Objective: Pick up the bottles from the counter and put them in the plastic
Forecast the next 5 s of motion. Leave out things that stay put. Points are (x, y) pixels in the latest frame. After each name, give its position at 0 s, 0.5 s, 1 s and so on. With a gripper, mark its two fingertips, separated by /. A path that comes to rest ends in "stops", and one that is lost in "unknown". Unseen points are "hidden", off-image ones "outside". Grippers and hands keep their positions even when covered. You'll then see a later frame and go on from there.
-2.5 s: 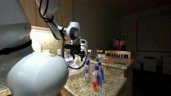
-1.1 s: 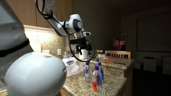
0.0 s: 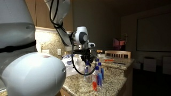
clear water bottle with blue cap: (88, 73) (88, 71) (87, 62) (88, 46) (84, 49) (83, 59) (79, 64) (76, 66) (72, 65) (71, 64) (69, 64)
white plastic bag: (72, 66) (72, 66) (72, 66) (72, 66) (72, 66) (72, 66) (72, 66) (71, 66) (71, 65) (70, 64) (68, 64)
gripper: (90, 66)/(87, 65) (90, 64)/(87, 63) (89, 55)/(86, 55) (89, 38)/(87, 38) (86, 44)/(84, 43) (86, 54)/(84, 53) (82, 60)/(80, 59) (79, 62)/(78, 60) (77, 62)/(76, 60) (75, 57)/(75, 55) (72, 58)/(71, 54)

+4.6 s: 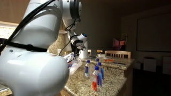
clear water bottle with blue cap: (70, 63) (69, 65) (70, 68) stops
clear water bottle with blue cap: (88, 70) (88, 70) (88, 70) (88, 70) (88, 70) (88, 70) (88, 70) (88, 70) (82, 72) (74, 75) (73, 75)
gripper: (75, 57)/(74, 55) (72, 58)/(71, 54) (81, 55)/(78, 51) (88, 53)/(83, 51) (91, 54)/(83, 54) (89, 59)/(82, 57) (92, 60)/(86, 59) (91, 62)/(87, 61) (90, 62)/(88, 62) (90, 58)/(90, 58) (90, 55)/(89, 55)

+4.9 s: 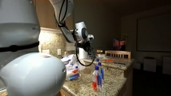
clear water bottle with blue cap: (73, 74) (74, 76) (74, 76) (74, 76) (74, 76) (74, 76) (74, 76) (76, 77) (78, 78) (80, 78) (77, 74)
gripper: (90, 55)/(89, 55) (88, 57)/(84, 56) (84, 57)/(78, 56) (76, 64)/(72, 62) (65, 77)/(65, 72) (62, 75)/(66, 69) (62, 79)/(66, 73) (67, 81)/(71, 75) (74, 81)/(76, 75) (81, 82)/(81, 75) (83, 76)/(80, 70)

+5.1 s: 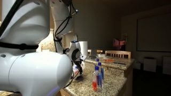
gripper: (81, 74)/(78, 69) (82, 72)/(78, 68) (67, 73)/(65, 69) (61, 78)/(61, 72) (67, 76)/(67, 70) (69, 77)/(70, 70) (67, 74)/(68, 67) (66, 77)/(67, 70) (67, 80)/(67, 73) (67, 80)/(67, 75) (67, 79)/(67, 77)

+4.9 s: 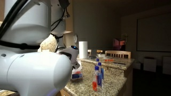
clear water bottle with blue cap: (75, 75) (76, 75) (79, 72) (79, 71) (80, 70) (81, 70) (82, 70) (83, 69) (85, 69) stops
gripper: (67, 79)/(67, 77) (68, 80)/(68, 79) (73, 76)/(72, 76) (73, 71)/(73, 70) (75, 69)/(75, 69) (78, 66)/(77, 66) (78, 64)/(77, 63) (79, 63)/(78, 63) (80, 63)/(80, 63) (81, 61)/(79, 60) (85, 58)/(80, 56)

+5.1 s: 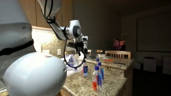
clear water bottle with blue cap: (85, 69) (85, 69) (85, 69) (85, 69) (84, 68) (83, 62) (79, 61) (73, 63) (68, 65) (67, 67) (65, 69)
gripper: (85, 58)/(80, 56) (86, 60)/(81, 57) (87, 63)/(83, 60) (87, 63)/(85, 62) (87, 63)/(85, 62) (88, 56)/(86, 55) (81, 53)/(79, 52) (76, 58)/(75, 56) (73, 62)/(73, 60) (75, 62)/(73, 57) (81, 60)/(77, 56)

